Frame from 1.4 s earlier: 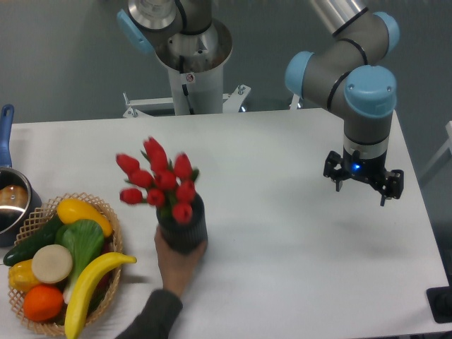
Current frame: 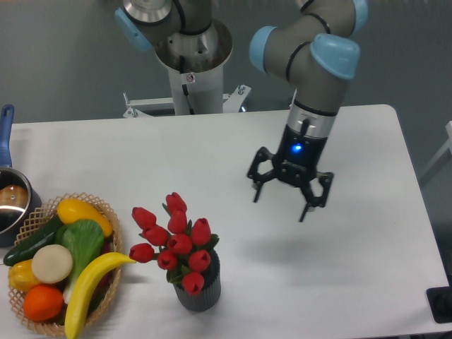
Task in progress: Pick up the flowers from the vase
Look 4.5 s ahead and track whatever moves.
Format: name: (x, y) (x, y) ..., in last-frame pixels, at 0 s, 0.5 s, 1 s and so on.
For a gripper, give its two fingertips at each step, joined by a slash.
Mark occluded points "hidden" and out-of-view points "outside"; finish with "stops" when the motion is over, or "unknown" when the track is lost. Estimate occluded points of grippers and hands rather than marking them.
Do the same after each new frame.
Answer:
red tulip bouquet: (176, 244) (176, 244) (176, 245) (174, 247) (172, 246) (168, 234) (185, 214) (218, 196) (347, 200) (397, 213)
gripper: (299, 216)/(257, 198) (234, 238)/(197, 209) (219, 261)/(187, 227) (196, 264)/(172, 233) (189, 251)/(189, 251) (183, 235)/(183, 235) (197, 223)/(197, 223) (219, 203)/(219, 203) (350, 203)/(350, 203) (397, 202)/(397, 202)

